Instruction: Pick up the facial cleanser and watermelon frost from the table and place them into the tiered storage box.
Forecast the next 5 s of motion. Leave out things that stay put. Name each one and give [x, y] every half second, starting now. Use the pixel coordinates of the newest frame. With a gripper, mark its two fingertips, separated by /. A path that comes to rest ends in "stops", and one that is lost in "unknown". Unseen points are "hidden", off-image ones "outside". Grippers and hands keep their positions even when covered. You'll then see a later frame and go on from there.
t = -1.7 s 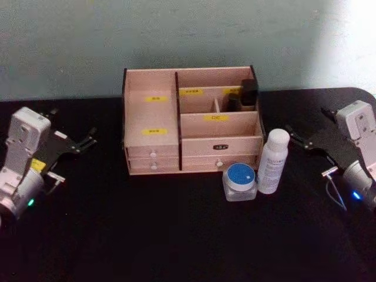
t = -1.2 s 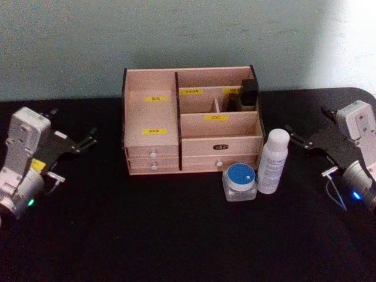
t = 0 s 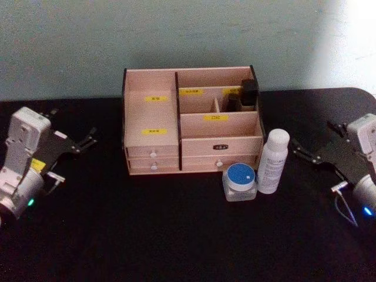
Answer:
white cleanser bottle: [273, 162] [273, 162] [273, 162] [273, 162] [273, 162] [273, 162] [273, 162] [276, 153] [273, 129] [250, 101] [228, 84]
robot's right gripper: [296, 140]/[330, 120] [298, 167]/[332, 145] [274, 176]/[306, 155] [261, 170]/[292, 152] [257, 163]/[288, 145] [259, 162]/[286, 146] [263, 159]/[282, 148] [269, 154]/[288, 143] [268, 125]/[286, 113] [241, 96]/[259, 84] [217, 80]/[234, 69]

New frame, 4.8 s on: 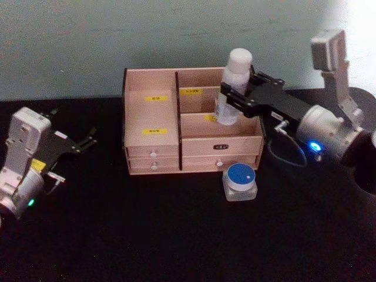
white cleanser bottle: [234, 87] [219, 79] [213, 75] [206, 76] [205, 90] [204, 96] [203, 98] stops
robot's right gripper: [225, 84]/[243, 73] [211, 76]/[227, 65] [205, 71]/[221, 61] [198, 74]/[214, 63] [197, 86]/[213, 76] [197, 92]/[213, 82] [196, 93]/[212, 83] [193, 95]/[217, 80] [192, 96]/[218, 80] [201, 103]/[228, 85] [219, 132]/[244, 110]

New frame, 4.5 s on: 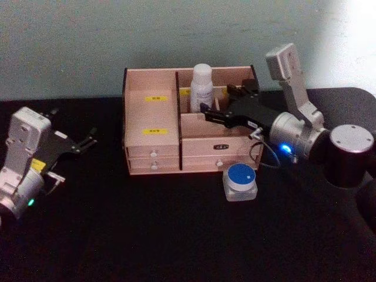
robot's right gripper: [203, 105]/[229, 87] [220, 134]/[245, 112] [235, 168]/[258, 143] [239, 189]/[261, 163] [239, 193]/[262, 168] [234, 190]/[257, 166] [230, 186]/[251, 162] [228, 184]/[250, 162] [229, 183]/[249, 162] [231, 181]/[247, 164] [230, 177]/[246, 160]

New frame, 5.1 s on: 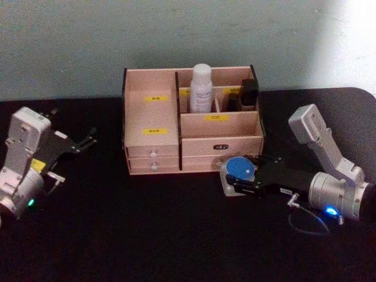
clear jar with blue lid: [237, 176] [223, 148] [199, 126] [177, 108] [163, 102] [157, 105] [156, 109] stops
robot's right gripper: [230, 176]/[245, 159] [215, 147]/[232, 129] [190, 123]/[207, 104] [167, 104]/[184, 86] [152, 97]/[168, 81] [147, 103]/[163, 88] [147, 106]/[163, 91] [145, 108]/[165, 89] [144, 109]/[166, 89] [145, 94]/[169, 72] [171, 74]/[197, 52]

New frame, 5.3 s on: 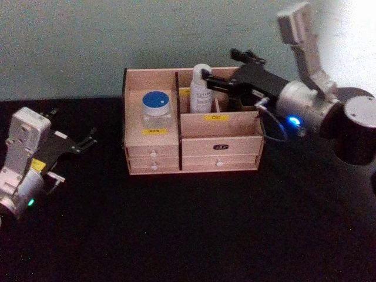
robot's right gripper: [208, 71]/[238, 51] [258, 84]/[291, 69] [276, 105]/[310, 93] [277, 125]/[311, 113] [275, 129]/[309, 117] stops

